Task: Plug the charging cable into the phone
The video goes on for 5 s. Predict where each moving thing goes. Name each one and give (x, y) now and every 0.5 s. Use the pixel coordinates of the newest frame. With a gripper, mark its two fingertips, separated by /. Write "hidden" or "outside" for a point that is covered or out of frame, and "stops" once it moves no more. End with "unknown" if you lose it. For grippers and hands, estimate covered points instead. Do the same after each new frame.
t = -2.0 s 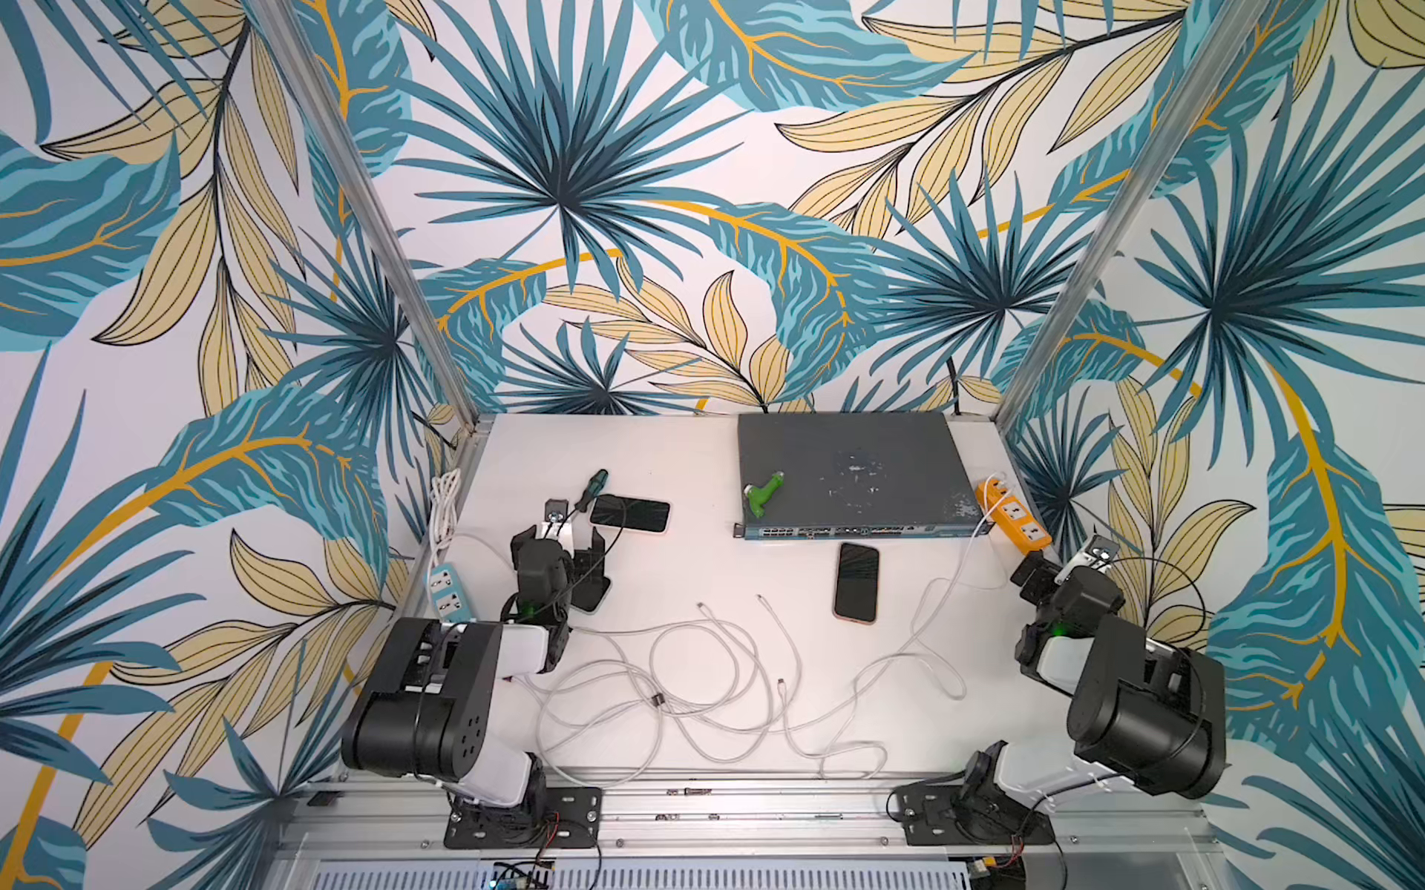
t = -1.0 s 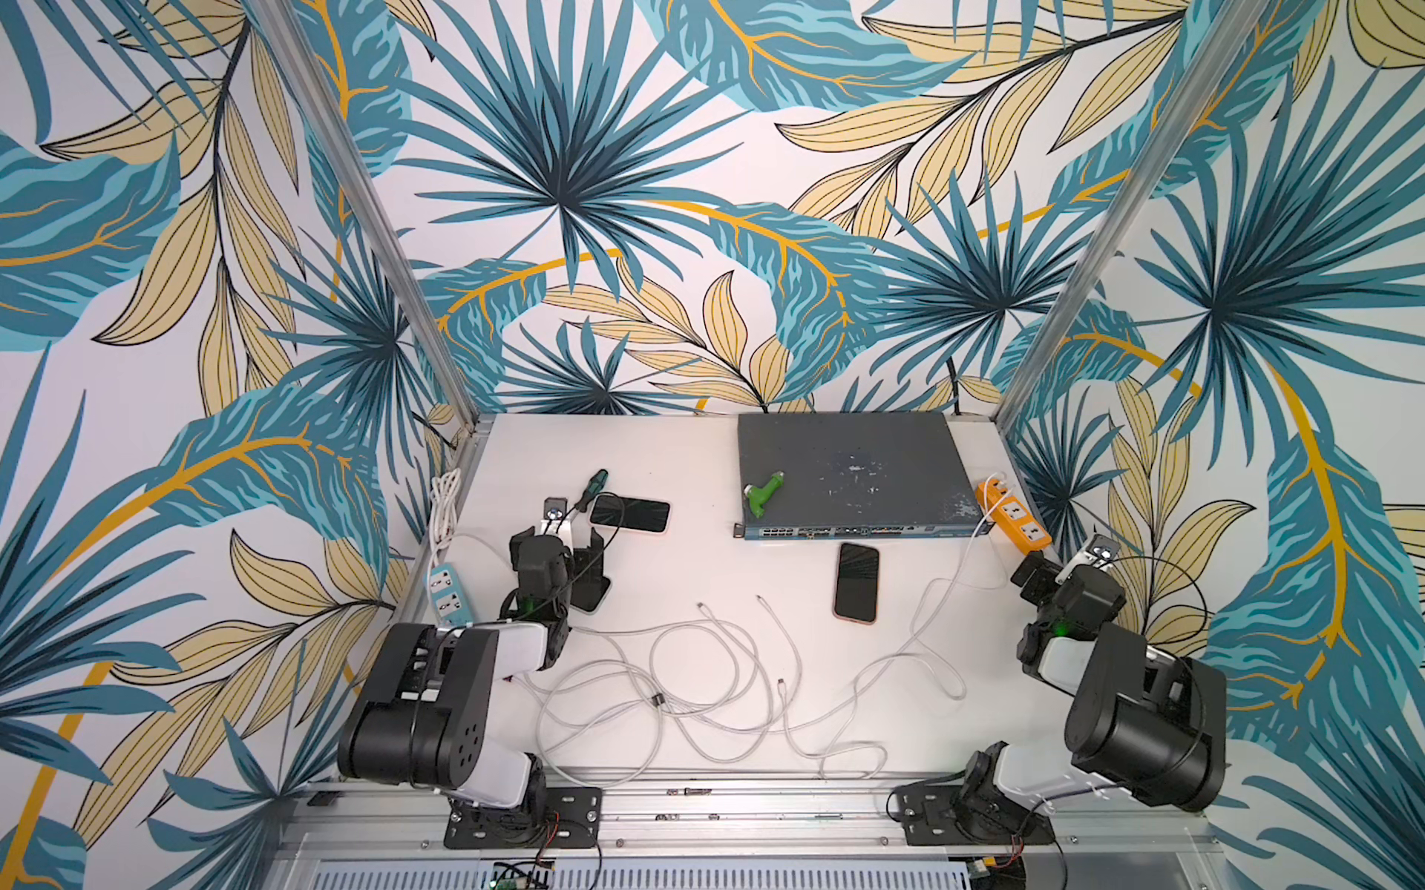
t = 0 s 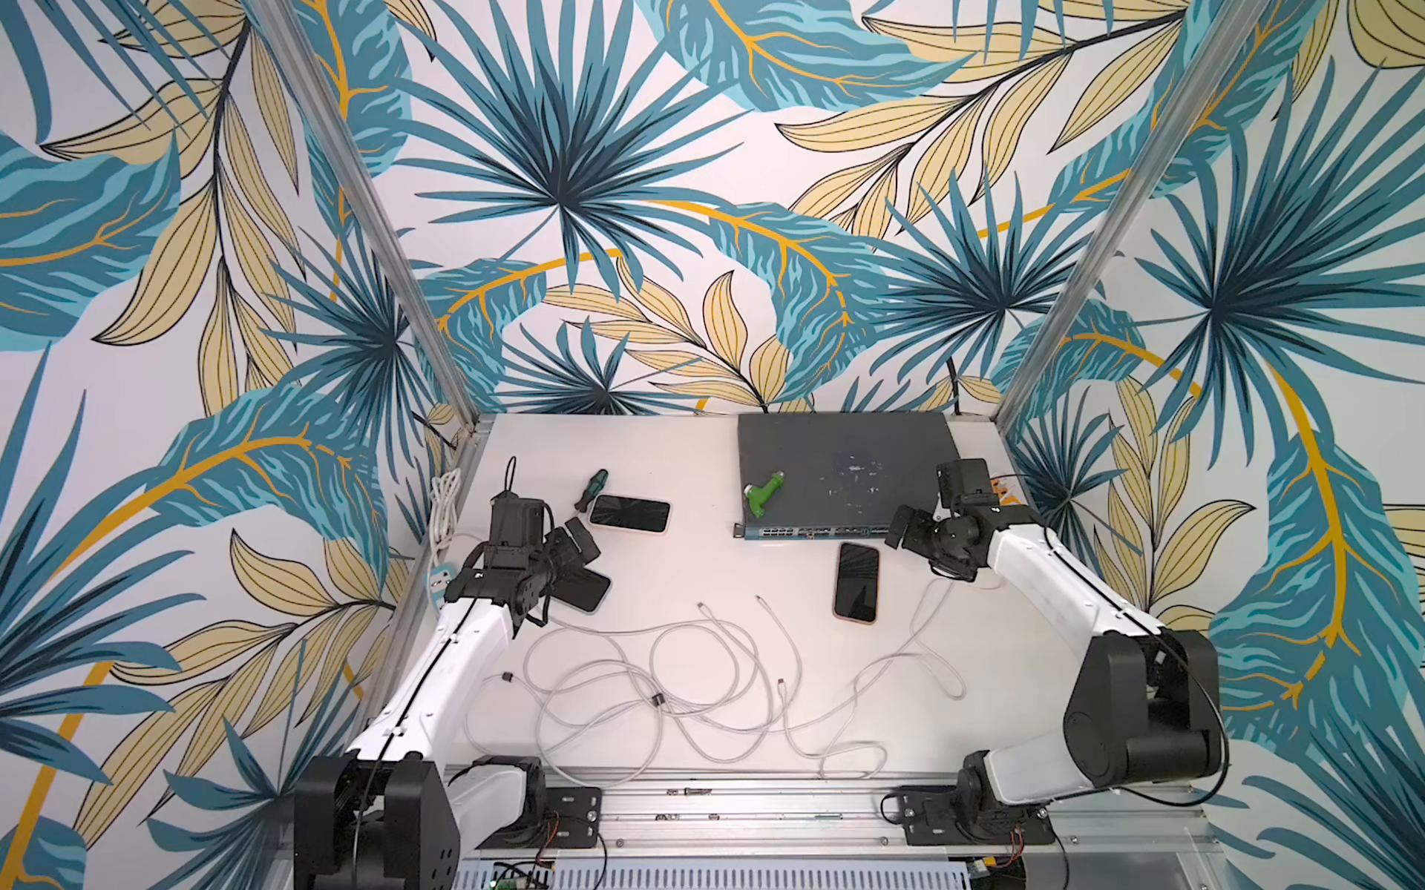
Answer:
left gripper: (586, 525)/(601, 554) (621, 521)/(626, 543) (574, 510)/(586, 547) (583, 510)/(592, 547) (581, 501)/(590, 536) (584, 506)/(595, 539) (590, 510)/(603, 543) (617, 527)/(623, 547) (623, 532)/(630, 547) (628, 535)/(635, 551) (660, 548)/(665, 562)
right gripper: (891, 532)/(902, 550) (891, 530)/(902, 550) (888, 527)/(899, 547) (884, 525)/(895, 543) (895, 527)/(906, 547) (884, 529)/(900, 547) (864, 538)/(893, 556) (824, 561)/(891, 585) (830, 567)/(891, 587) (829, 572)/(881, 586) (828, 567)/(876, 578)

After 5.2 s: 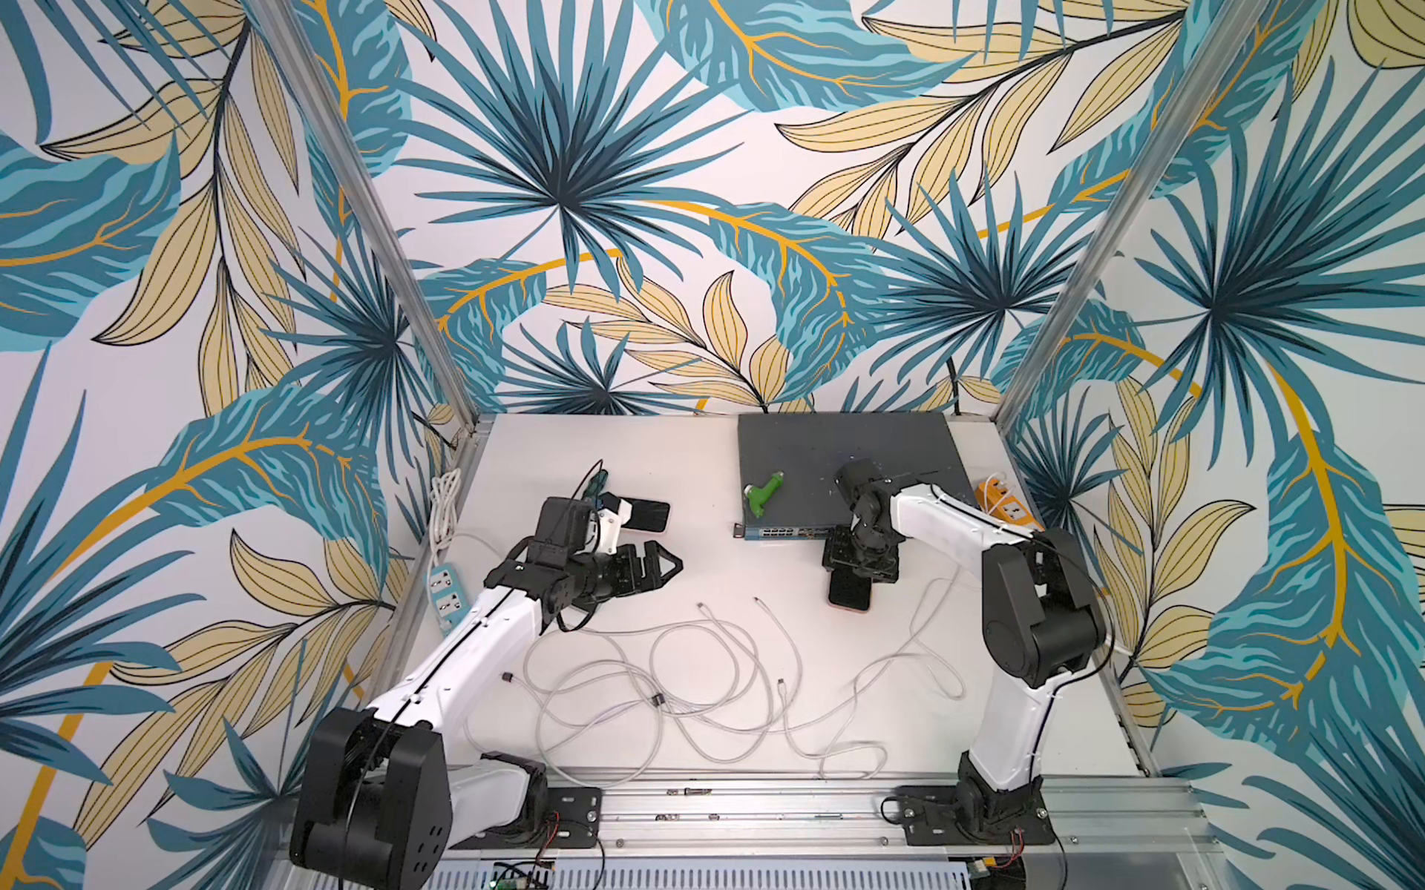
phone in pink case: (851, 570) (830, 535) (811, 535) (803, 539) (797, 532) (793, 513) (792, 521) (790, 527) (758, 511) (726, 495) (691, 505)
left gripper: (679, 556)/(684, 570) (773, 573)/(775, 586) (804, 549)/(806, 565) (799, 545)/(800, 562) (792, 543)/(793, 557) (787, 533)/(789, 543) (787, 535)/(787, 543) (790, 525)/(790, 532) (755, 510)/(755, 517) (720, 495)/(720, 501) (684, 506)/(685, 512)
right gripper: (828, 563)/(875, 574) (812, 524)/(852, 538) (799, 521)/(834, 534) (794, 518)/(826, 530) (793, 509)/(812, 521) (796, 492)/(801, 506) (803, 482)/(807, 496) (806, 478)/(810, 496) (821, 483)/(825, 498) (836, 488)/(839, 500) (802, 539)/(812, 547)

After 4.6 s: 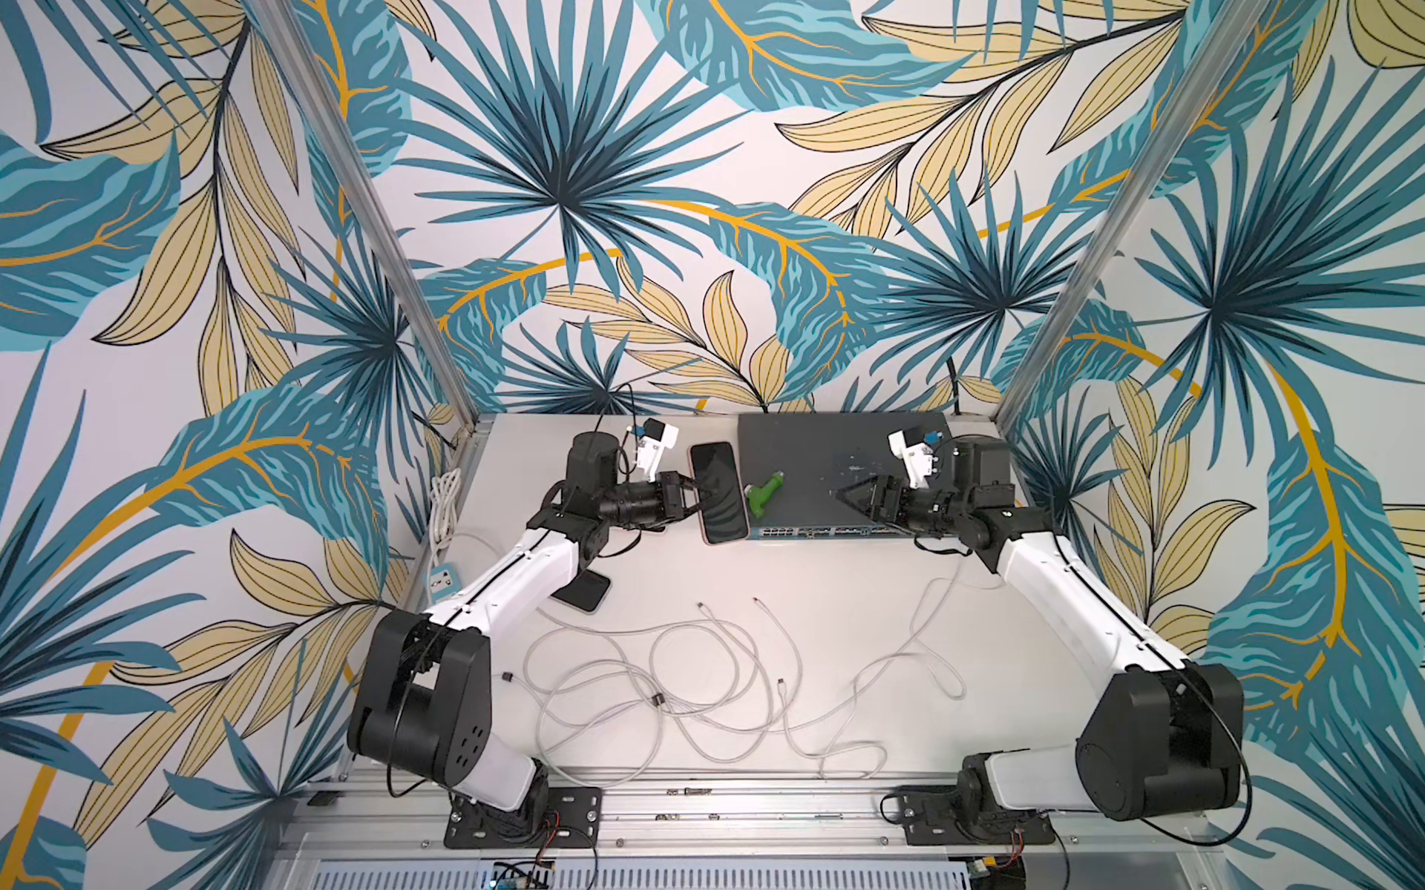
phone in pink case: (719, 492) (685, 508) (654, 520) (641, 517) (641, 521) (635, 508) (623, 490) (615, 492) (612, 501) (610, 512) (600, 531)
left gripper: (712, 492)/(712, 498) (677, 509)/(678, 516) (645, 522)/(647, 529) (632, 521)/(635, 528) (632, 526)/(635, 532) (626, 513)/(628, 519) (616, 495)/(618, 502) (610, 495)/(612, 502) (607, 504)/(609, 511) (603, 516)/(605, 523) (594, 536)/(596, 542)
right gripper: (839, 489)/(842, 501) (792, 551)/(804, 559) (754, 601)/(774, 606) (753, 601)/(770, 607) (756, 602)/(765, 606) (766, 576)/(773, 578) (757, 560)/(763, 563) (749, 565)/(755, 569) (750, 556)/(758, 564) (747, 546)/(757, 558) (733, 565)/(748, 576)

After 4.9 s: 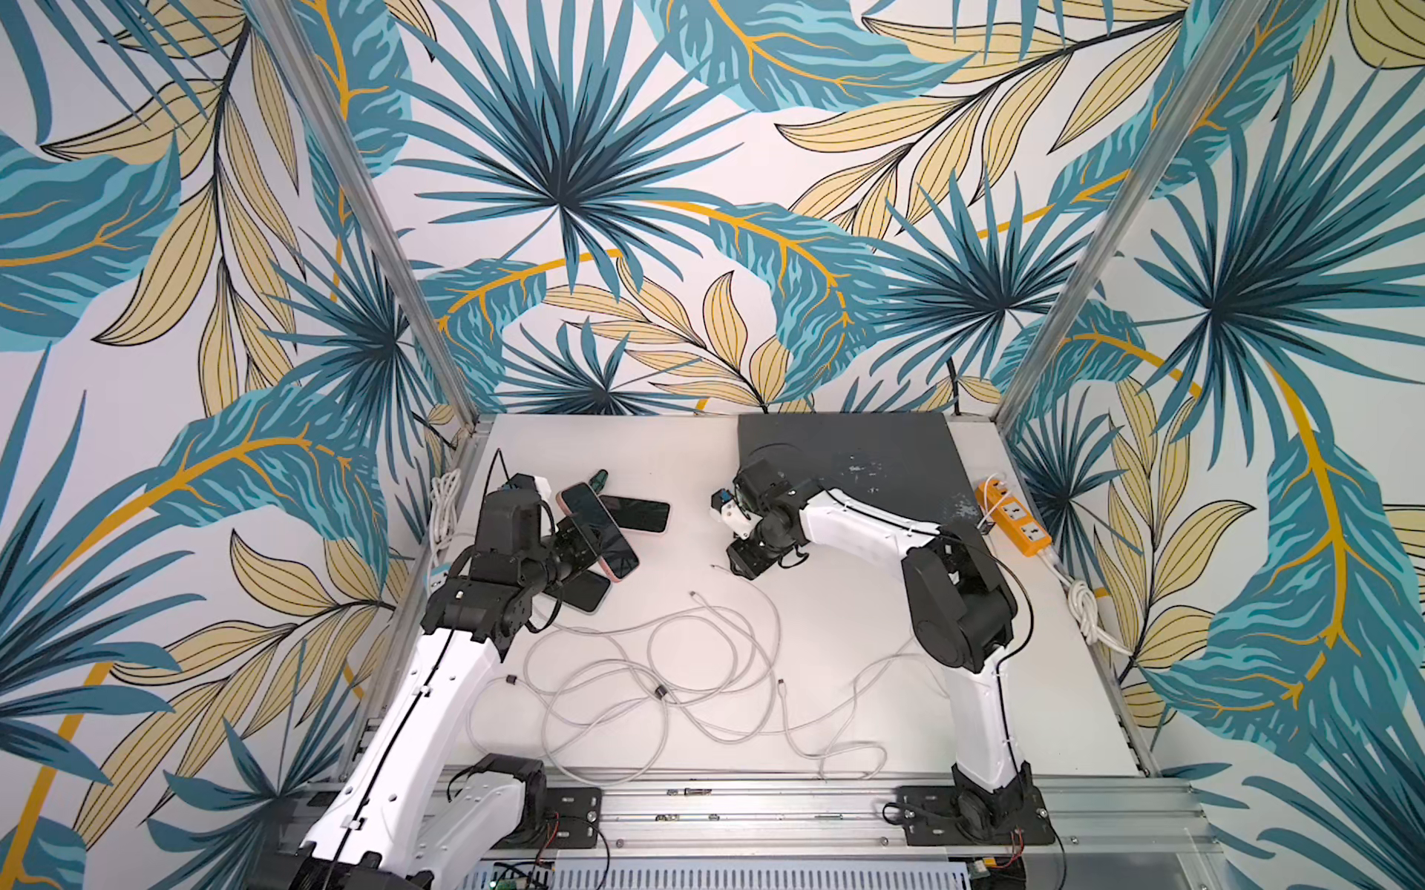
phone in pink case: (599, 530) (606, 538) (614, 546) (614, 553) (609, 557) (608, 558) (608, 558) (612, 551) (628, 519) (650, 466) (671, 424)
left gripper: (592, 534)/(595, 541) (600, 542)/(602, 549) (607, 551)/(609, 557) (607, 556)/(609, 563) (602, 560)/(604, 567) (601, 561)/(603, 567) (601, 561)/(603, 567) (606, 555)/(608, 561) (622, 524)/(624, 530) (645, 470)/(647, 477) (666, 428)/(669, 434)
right gripper: (733, 565)/(748, 576) (733, 565)/(746, 573) (733, 565)/(744, 571) (725, 566)/(738, 573) (713, 567)/(728, 578) (711, 570)/(726, 580) (708, 578)/(719, 584) (724, 565)/(731, 570) (735, 540)/(740, 545) (717, 527)/(721, 533) (704, 516)/(707, 523)

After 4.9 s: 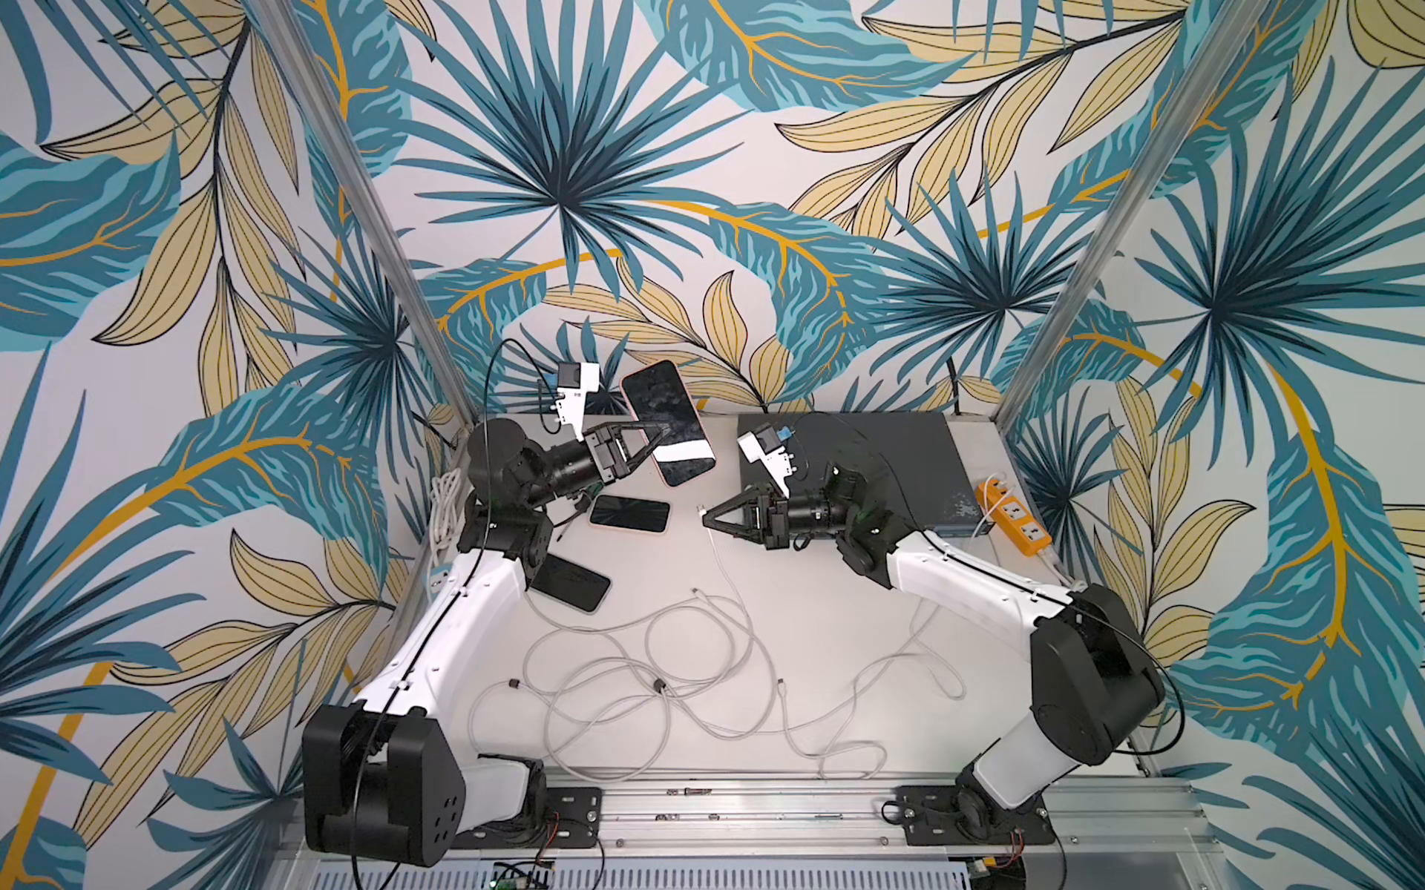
phone in pink case: (668, 423) (682, 428) (691, 434) (692, 436) (693, 437) (696, 441) (699, 451) (707, 465) (747, 507) (786, 550) (815, 580)
left gripper: (663, 427)/(666, 434) (677, 430)/(680, 437) (687, 434)/(689, 441) (688, 436)/(690, 443) (690, 437)/(692, 444) (693, 441)/(696, 447) (697, 451)/(699, 457) (705, 463)/(706, 470) (744, 498)/(742, 507) (782, 533)/(778, 543) (806, 553)/(800, 567)
right gripper: (704, 516)/(706, 523) (708, 516)/(710, 523) (712, 512)/(715, 518) (715, 506)/(717, 513) (716, 506)/(718, 513) (717, 509)/(720, 515) (720, 514)/(722, 521) (731, 515)/(734, 523) (779, 518)/(786, 533) (827, 521)/(838, 543) (859, 524)/(873, 550)

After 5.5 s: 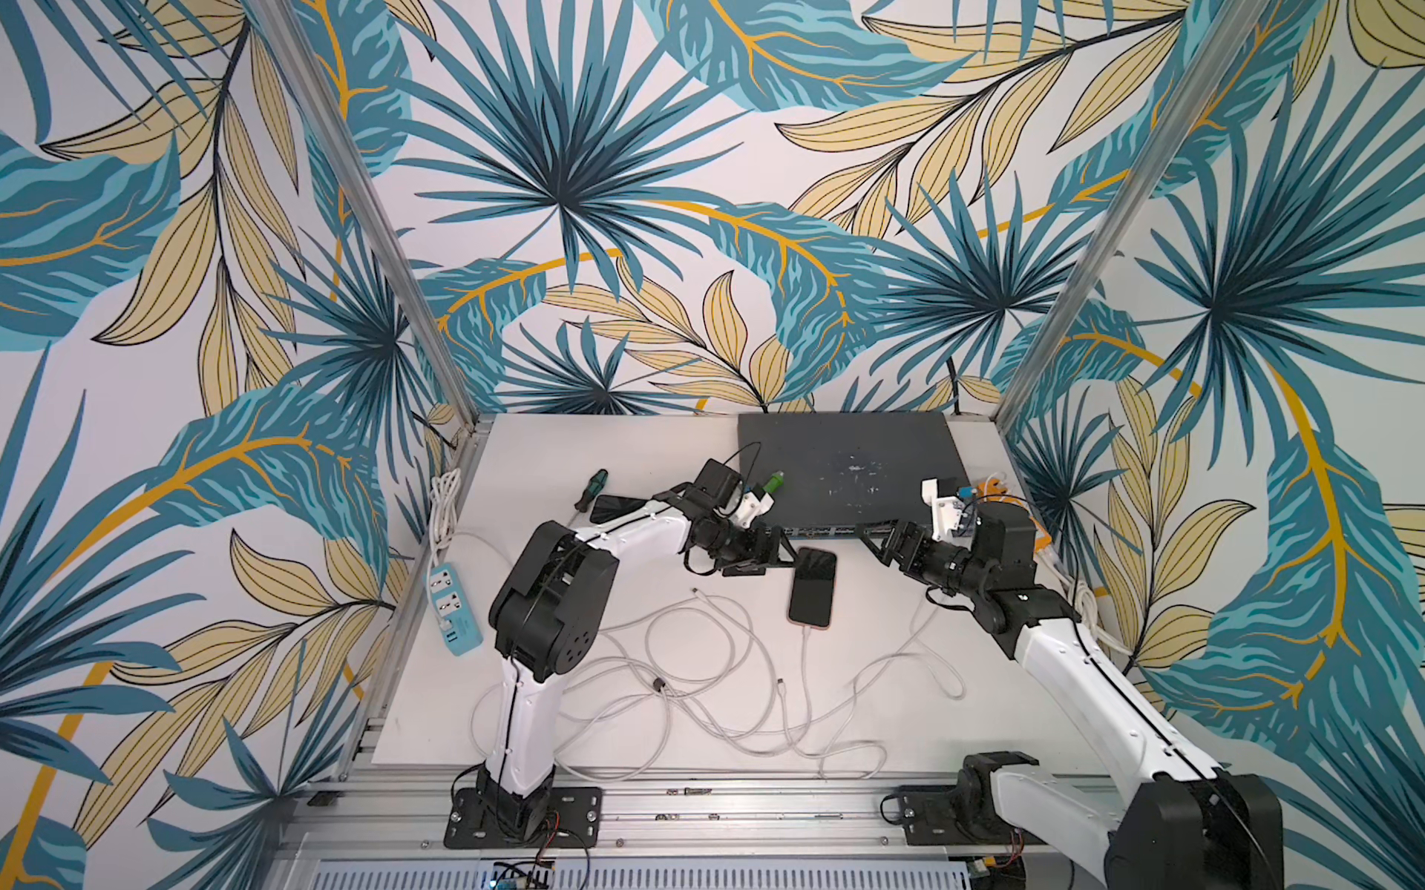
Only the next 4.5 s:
black phone: (630, 514) (630, 514) (630, 514) (630, 514) (630, 514) (630, 516) (630, 516) (630, 516) (655, 528) (695, 548)
left gripper: (793, 545)/(790, 565) (672, 476)/(677, 498) (660, 474)/(658, 494) (647, 471)/(639, 490) (636, 468)/(622, 487) (632, 463)/(615, 483) (641, 447)/(628, 465) (638, 471)/(623, 489) (657, 490)/(633, 504) (698, 517)/(660, 525)
right gripper: (857, 527)/(873, 552) (810, 483)/(817, 496) (803, 501)/(810, 514) (796, 519)/(803, 531) (791, 537)/(798, 547) (793, 550)/(799, 558) (795, 543)/(802, 554) (795, 547)/(802, 557) (792, 541)/(799, 550) (787, 526)/(794, 537)

